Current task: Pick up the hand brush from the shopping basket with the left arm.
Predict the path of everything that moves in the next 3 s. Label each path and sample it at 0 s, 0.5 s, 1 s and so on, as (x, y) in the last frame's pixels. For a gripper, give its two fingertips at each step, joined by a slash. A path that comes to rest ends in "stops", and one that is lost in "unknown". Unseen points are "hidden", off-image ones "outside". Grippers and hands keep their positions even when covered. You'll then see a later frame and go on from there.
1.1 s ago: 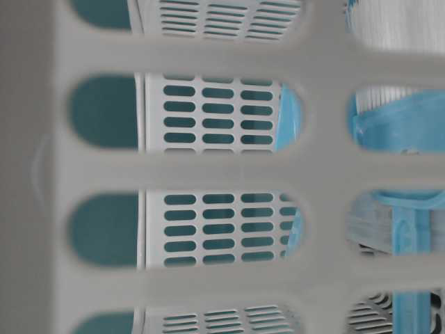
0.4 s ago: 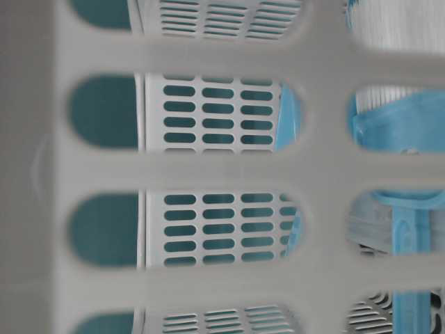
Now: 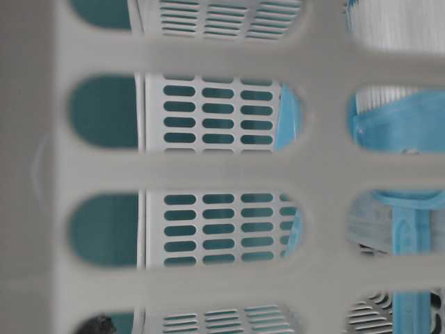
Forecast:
black gripper: outside outside outside (442, 312)/(435, 299) (444, 304)/(441, 295) (436, 305)/(433, 299) (424, 306)/(420, 301)

